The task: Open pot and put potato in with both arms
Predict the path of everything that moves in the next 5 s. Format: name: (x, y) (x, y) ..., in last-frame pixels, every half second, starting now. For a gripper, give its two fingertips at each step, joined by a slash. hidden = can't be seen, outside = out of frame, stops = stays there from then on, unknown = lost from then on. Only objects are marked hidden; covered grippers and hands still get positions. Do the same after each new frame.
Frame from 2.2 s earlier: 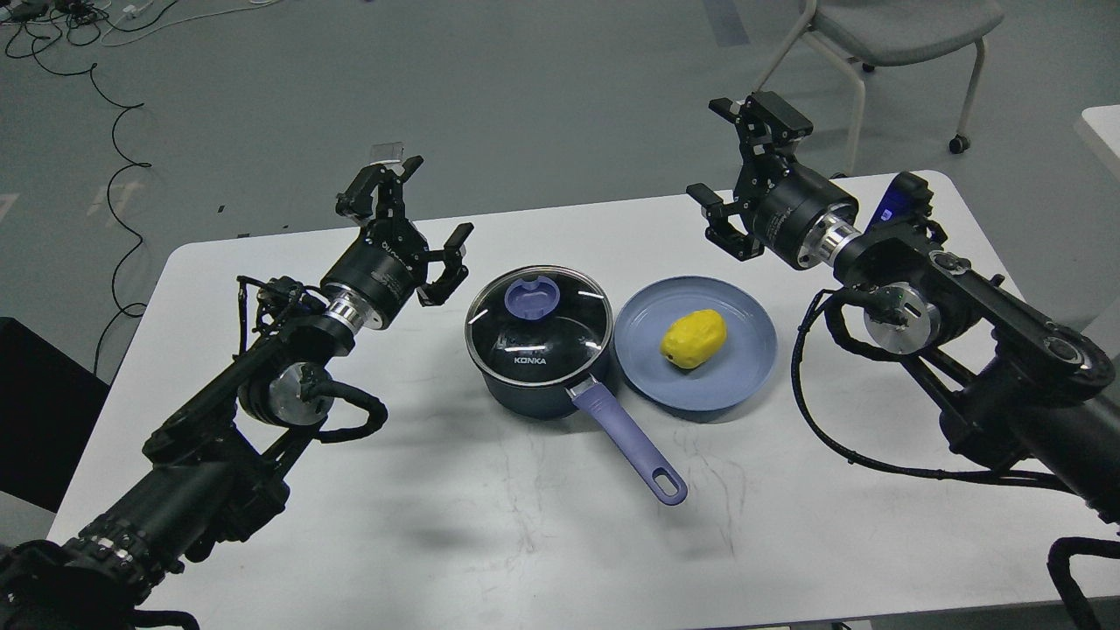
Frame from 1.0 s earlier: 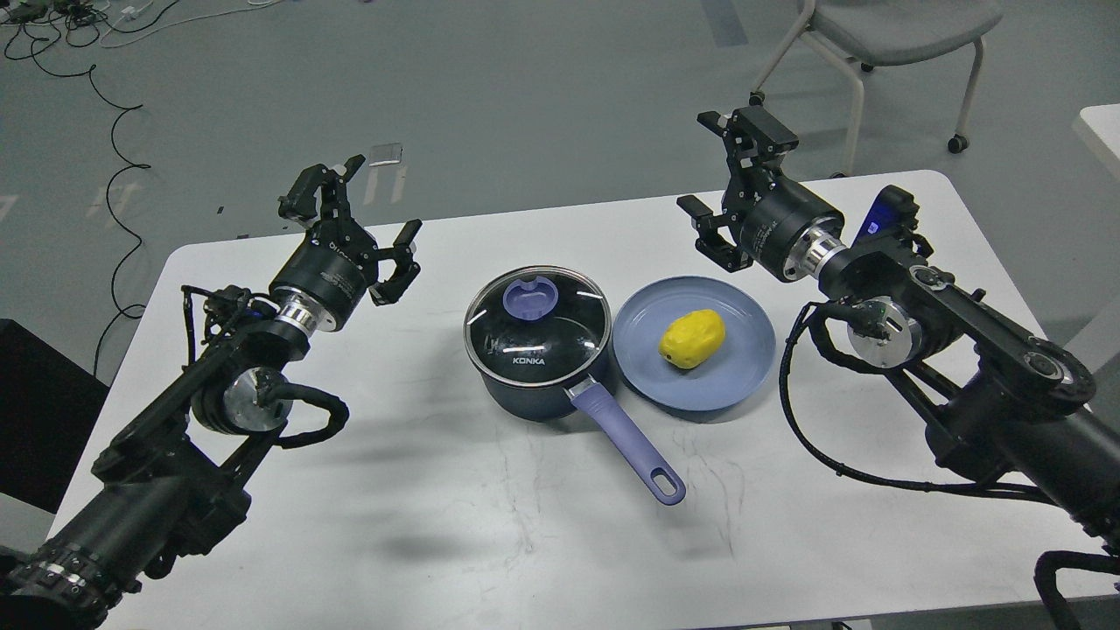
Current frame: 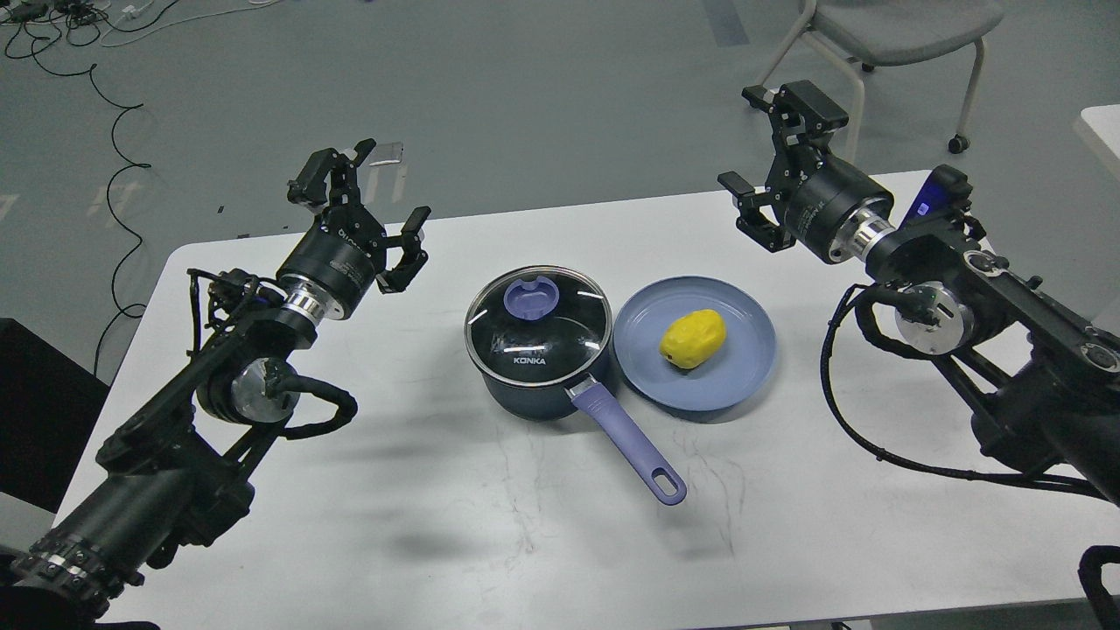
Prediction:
glass lid with blue knob: (537, 324) (537, 324) (537, 324) (537, 324) (537, 324) (537, 324) (538, 325) (544, 332) (544, 332) (541, 309) (505, 272)
robot's left gripper: (364, 138)/(416, 198) (411, 89)/(398, 135) (562, 283)/(511, 247) (586, 297)/(535, 255) (573, 305)/(523, 263) (570, 305)/(520, 259) (566, 311)/(522, 269) (575, 326)/(537, 286) (565, 317)/(533, 283) (573, 298)/(545, 267) (524, 246)/(495, 215)
robot's right gripper: (757, 90)/(730, 170) (839, 102)/(804, 179) (849, 99)/(812, 176) (852, 102)/(815, 178) (853, 105)/(817, 181) (854, 109)/(817, 184) (855, 115)/(819, 191) (855, 119)/(819, 194) stops

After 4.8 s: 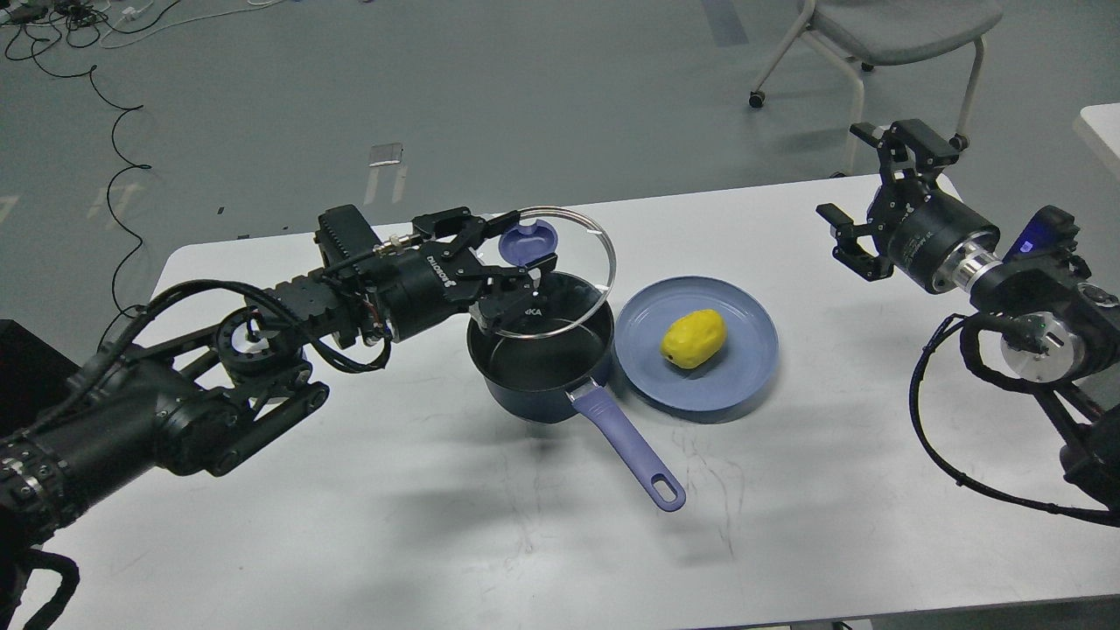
glass lid with blue knob: (543, 273) (436, 285) (392, 349) (384, 373) (378, 390) stops
robot's left gripper: (563, 256)/(535, 223) (432, 269)/(401, 240) (401, 336)/(370, 310) (379, 361)/(345, 340) (396, 367)/(354, 344) (322, 214)/(267, 215) (252, 10)/(263, 79) (238, 36)/(252, 106) (239, 47)/(249, 115) (241, 60)/(251, 127) (239, 70)/(248, 137)
robot's right gripper: (860, 126)/(825, 200) (857, 127)/(822, 202) (858, 131)/(825, 205) (864, 130)/(831, 204) (866, 129)/(833, 203) (837, 122)/(819, 196) (733, 275)/(786, 254) (682, 322)/(724, 279) (676, 339)/(716, 294) (681, 347)/(720, 304) (683, 352)/(721, 310)

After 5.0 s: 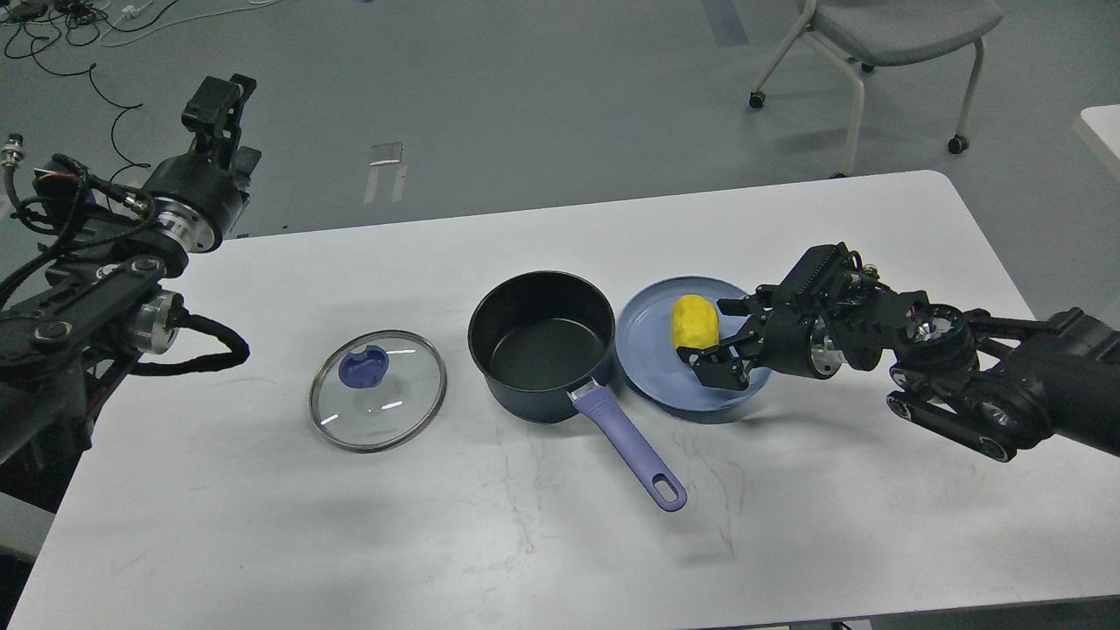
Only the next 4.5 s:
yellow potato: (695, 326) (688, 327) (674, 320) (675, 315) (674, 315) (672, 294) (605, 228) (547, 275) (553, 343) (523, 355)
robot's left gripper: (239, 71)/(248, 137) (232, 80)/(241, 145) (233, 84)/(242, 149) (234, 89)/(242, 153) (236, 90)/(244, 154) (236, 95)/(244, 158) (236, 92)/(244, 155) (224, 91)/(232, 155) (223, 88)/(232, 152) (264, 16)/(291, 90)
robot's right gripper: (683, 352)/(721, 310) (677, 346)/(699, 322) (680, 347)/(701, 325) (685, 347)/(707, 324) (684, 349)/(703, 329) (682, 331)/(701, 311) (630, 238)/(649, 216) (550, 330)/(581, 286) (532, 305)/(575, 261) outside/(689, 29)

